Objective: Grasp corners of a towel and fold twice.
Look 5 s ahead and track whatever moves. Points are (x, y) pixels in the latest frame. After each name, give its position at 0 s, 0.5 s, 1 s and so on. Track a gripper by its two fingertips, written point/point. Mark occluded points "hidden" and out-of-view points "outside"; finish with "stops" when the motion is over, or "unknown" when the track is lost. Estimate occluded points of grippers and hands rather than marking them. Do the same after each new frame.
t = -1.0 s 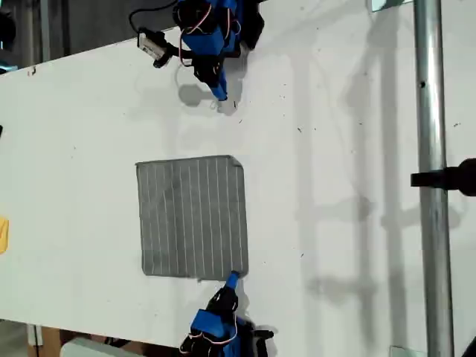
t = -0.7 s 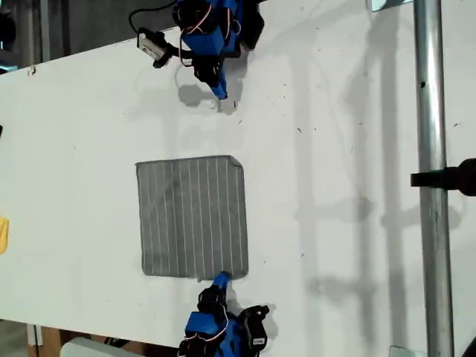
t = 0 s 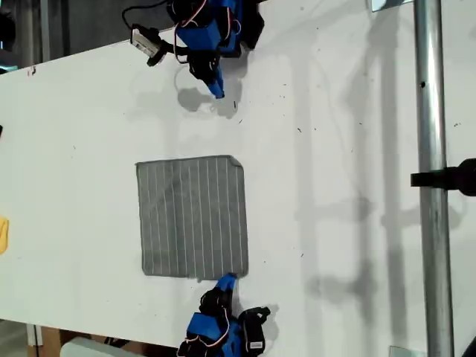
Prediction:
gray striped towel: (193, 218) (193, 218) (193, 218) (193, 218) (192, 218) (190, 217) (190, 217) (191, 217) (199, 214) (228, 205) (215, 205)
robot's left gripper: (230, 274)/(230, 274) (216, 286)/(217, 286) (211, 285)/(211, 285) (213, 287)/(213, 287) (214, 288)/(214, 288) (224, 272)/(223, 285) (231, 262)/(229, 277) (236, 262)/(235, 273) (240, 254)/(240, 254) (262, 258)/(262, 259) (228, 261)/(228, 262)
robot's right gripper: (220, 91)/(220, 91) (205, 120)/(205, 120) (199, 150)/(200, 152) (216, 154)/(226, 173) (219, 158)/(221, 161) (220, 159)/(220, 159) (221, 159)/(221, 160) (222, 159)/(222, 159) (225, 156)/(225, 156) (249, 147)/(249, 148) (207, 154)/(207, 155)

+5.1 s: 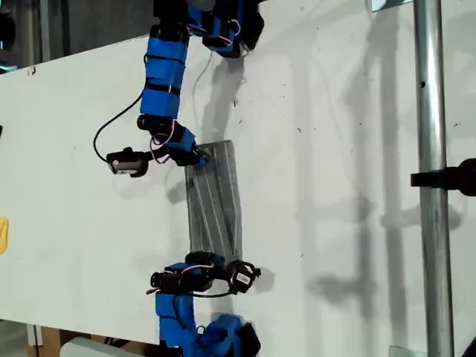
gray striped towel: (213, 205) (194, 204) (199, 203) (199, 201) (199, 200) (199, 200) (199, 200) (206, 177) (220, 126) (226, 148) (226, 150)
robot's left gripper: (222, 261)/(222, 262) (188, 258)/(188, 259) (206, 254)/(206, 255) (206, 266)/(206, 287) (222, 283)/(223, 285) (247, 277)/(247, 277) stops
robot's right gripper: (200, 154)/(200, 155) (168, 155)/(168, 156) (201, 150)/(201, 151) (198, 133)/(203, 148) (207, 90)/(207, 110) (218, 89)/(212, 115) (204, 131)/(199, 156) (200, 152)/(200, 156) (210, 82)/(211, 83) (213, 159)/(211, 180) (213, 118)/(213, 119)

